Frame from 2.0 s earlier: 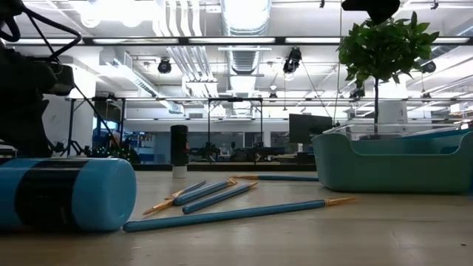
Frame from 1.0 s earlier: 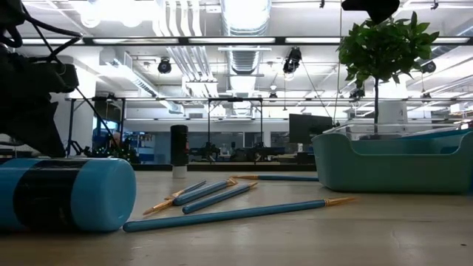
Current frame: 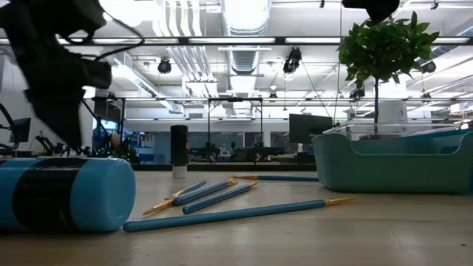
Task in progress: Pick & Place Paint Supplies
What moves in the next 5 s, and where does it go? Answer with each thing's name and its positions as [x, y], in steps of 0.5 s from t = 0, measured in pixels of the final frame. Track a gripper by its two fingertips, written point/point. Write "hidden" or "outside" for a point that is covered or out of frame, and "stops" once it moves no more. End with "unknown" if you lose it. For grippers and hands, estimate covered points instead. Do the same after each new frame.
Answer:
red paint bottle with white cap: hidden hidden hidden [97, 163] [101, 170] [101, 170] [102, 170] [102, 170] [102, 170] [103, 157] [154, 106]
robot's left gripper: [74, 152]/[77, 148] [47, 173]/[54, 171] [54, 177]/[58, 177] [74, 167]/[73, 165] [67, 175]/[66, 171] [72, 188]/[72, 185] [68, 189]/[67, 187] [65, 190]/[63, 189] [64, 190]/[63, 190] [81, 167]/[77, 165] [154, 80]/[150, 74]
robot's right gripper: outside/[344, 5] outside/[345, 9] outside/[344, 8] outside/[346, 4] outside/[346, 4] outside/[346, 4] outside/[348, 7] outside/[348, 7] outside/[350, 5] outside outside

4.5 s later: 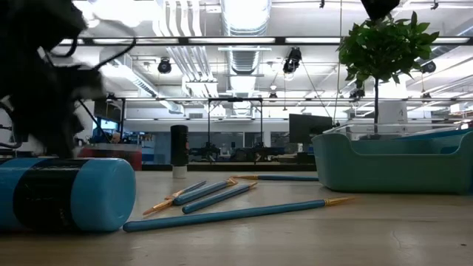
red paint bottle with white cap: [103, 157] [154, 106] [205, 56] [236, 23] [235, 14] [235, 6] [236, 2] stops
robot's left gripper: [81, 167]/[77, 165] [154, 80]/[150, 74] [203, 61]/[200, 57] [218, 46]/[215, 41] [222, 14]/[220, 6] [215, 21]/[212, 13] [216, 16]/[213, 7] [215, 16]/[211, 6] [221, 7]/outside [223, 3]/outside [223, 3]/outside

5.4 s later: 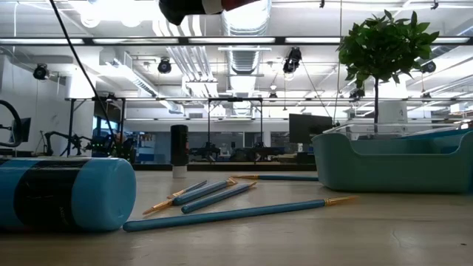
robot's left gripper: [222, 12]/outside [203, 41]/[199, 44] [221, 29]/[213, 28] outside outside outside outside outside outside outside outside

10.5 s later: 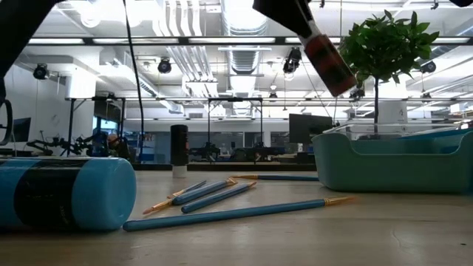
red paint bottle with white cap: [327, 59] [340, 91] [343, 105] [335, 119] [329, 128] [335, 124] [344, 118] [347, 115] [342, 121] [337, 128] [334, 140]
robot's left gripper: [314, 36]/[307, 35] [330, 64]/[324, 64] [328, 82]/[322, 81] [321, 97]/[315, 97] [317, 101]/[311, 100] [319, 97]/[311, 94] [328, 90]/[322, 86] [328, 91]/[321, 89] [322, 95]/[315, 95] [325, 102]/[318, 102] [325, 110]/[318, 110]
robot's right gripper: outside outside outside/[441, 3] stops

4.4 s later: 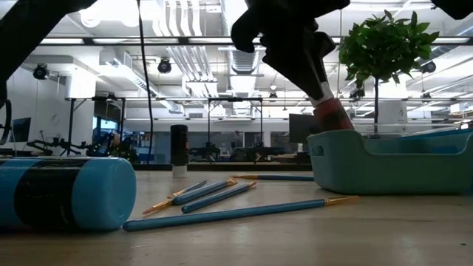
red paint bottle with white cap: [338, 125] [334, 139] [332, 141] [331, 145] [339, 146] stops
robot's left gripper: [325, 97]/[318, 96] [326, 109]/[319, 109] [325, 110]/[317, 111] [329, 109]/[318, 110] [331, 108]/[322, 110] [287, 102]/[277, 105] [205, 103]/[194, 103] [181, 114]/[169, 118] [187, 121]/[176, 124] [187, 132]/[176, 136] [187, 134]/[181, 137]

